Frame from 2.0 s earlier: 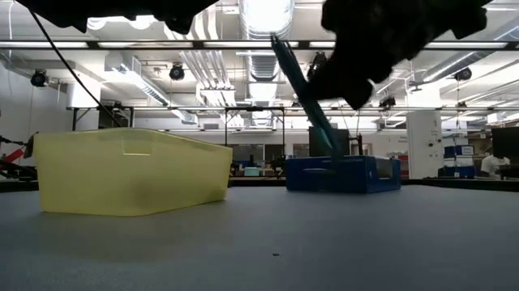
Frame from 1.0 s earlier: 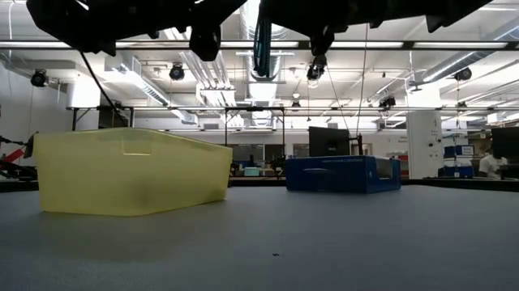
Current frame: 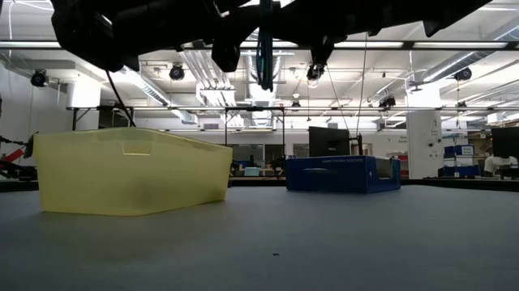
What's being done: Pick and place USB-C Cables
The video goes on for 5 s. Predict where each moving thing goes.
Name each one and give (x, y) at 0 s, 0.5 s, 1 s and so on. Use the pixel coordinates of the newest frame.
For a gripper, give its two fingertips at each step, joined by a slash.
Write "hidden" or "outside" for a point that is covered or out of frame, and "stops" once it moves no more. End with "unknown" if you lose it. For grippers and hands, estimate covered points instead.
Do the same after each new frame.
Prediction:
teal braided cable bundle: (265, 39) (264, 42) (263, 44) (226, 53) (189, 61) (156, 67) (140, 68) (143, 83) (145, 107) (148, 124) (150, 135)
robot's left gripper: (276, 2)/outside outside (276, 12)/(276, 10) (263, 55)/(263, 54) (217, 76)/(218, 75) (200, 81)/(201, 80) (191, 87)/(192, 86) (181, 109)/(182, 108) (179, 125)/(181, 125) (182, 138)/(184, 138) (185, 140)/(187, 140)
robot's right gripper: (266, 27)/(267, 28) (266, 24)/(267, 31) (277, 20)/(277, 35) (343, 38)/(338, 50) (382, 67)/(375, 76) (388, 85)/(381, 89) (386, 104)/(383, 103) (389, 99)/(387, 99) stops

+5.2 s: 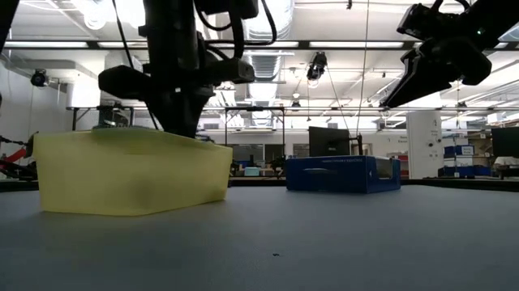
teal braided cable bundle: (150, 139) (148, 147) (145, 157) (144, 161) (144, 163) (141, 172) (134, 190) stops
robot's left gripper: (184, 147)/(185, 147) (180, 152)/(182, 152) (178, 164)/(179, 164) (177, 166)/(179, 166) (178, 166)/(180, 166) (176, 166)/(183, 166) (175, 166)/(184, 166) (178, 147)/(187, 146) (194, 93)/(201, 89) (205, 91)/(207, 88) (206, 111)/(208, 110)
robot's right gripper: (390, 101)/(389, 101) (390, 102)/(389, 102) (390, 102)/(389, 102) (390, 102)/(389, 101) (390, 101)/(388, 101) (389, 101)/(388, 100) (389, 101)/(388, 100) (389, 101)/(388, 100) (387, 99)/(386, 99) (382, 88)/(382, 89) (382, 88)/(382, 89)

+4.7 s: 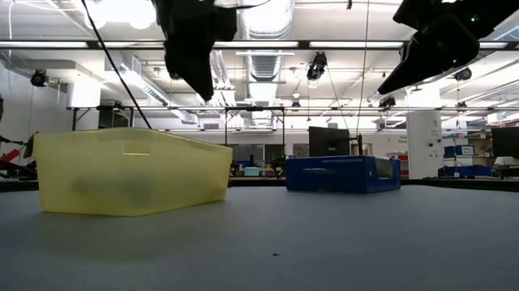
dark purple cable bundle: hidden hidden hidden hidden hidden hidden hidden hidden hidden (225, 150) (259, 101)
robot's left gripper: (207, 97)/(209, 94) (200, 125)/(202, 125) (199, 151)/(201, 151) (200, 155)/(199, 155) (198, 152)/(197, 153) (199, 163)/(199, 164) (199, 168)/(198, 170) (201, 180)/(201, 182) (201, 182)/(201, 182) (222, 149)/(222, 149) (259, 92)/(259, 93)

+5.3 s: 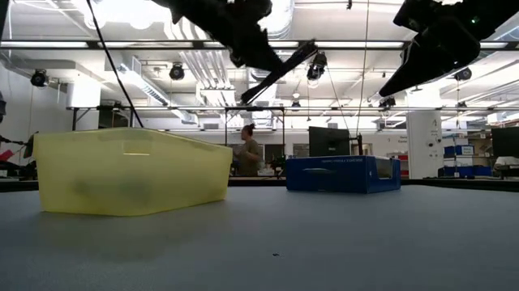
dark purple cable bundle: (280, 72) (301, 34) (268, 52) (164, 91) (135, 112) (137, 120) (148, 122) (151, 129) (152, 137) (147, 143) (142, 148)
robot's left gripper: (280, 70)/(281, 69) (311, 13)/(311, 11) (291, 48)/(292, 46) (175, 100)/(177, 99) (156, 119)/(158, 119) (162, 127)/(165, 127) (170, 126)/(172, 125) (173, 125)/(176, 125) (172, 142)/(174, 141) (172, 145)/(174, 144) (168, 147)/(170, 147)
robot's right gripper: (383, 90)/(383, 91) (376, 80)/(375, 80) (361, 56)/(360, 56) (353, 38)/(352, 38) (351, 32)/(350, 31) stops

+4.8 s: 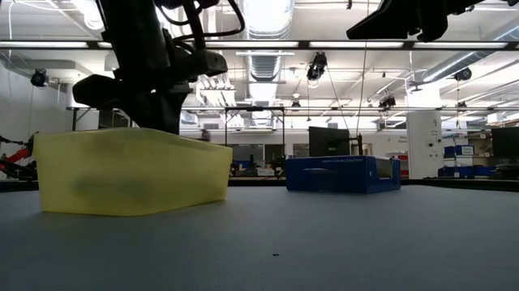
dark purple cable bundle: (144, 146) (138, 151) (133, 157) (130, 166) (127, 176) (126, 181) stops
robot's left gripper: (170, 147)/(172, 146) (162, 149)/(164, 148) (160, 154)/(163, 153) (157, 155)/(168, 153) (169, 126)/(178, 122) (233, 61)/(233, 55) (243, 20)/(237, 16) (227, 30)/(227, 30) (166, 15)/(166, 15) (125, 21)/(125, 21) (119, 59)/(119, 59)
robot's right gripper: (351, 34)/(350, 33) (351, 34)/(350, 34) (351, 34)/(350, 34) (351, 35)/(350, 34) (352, 36)/(351, 35) (353, 35)/(352, 34) (360, 34)/(357, 35) (360, 48)/(359, 49) (392, 46)/(392, 46) (406, 49)/(406, 49) (409, 62)/(409, 62)

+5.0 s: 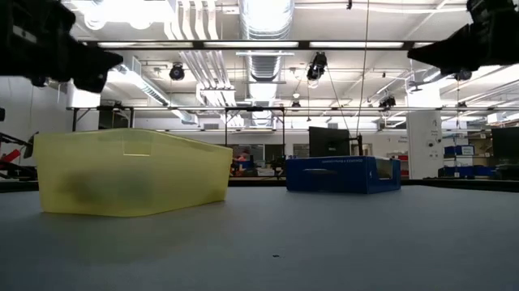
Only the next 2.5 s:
robot's left gripper: (119, 59)/(119, 59) (123, 73)/(123, 73) stops
robot's right gripper: (409, 62)/(409, 62) (403, 85)/(403, 85) stops

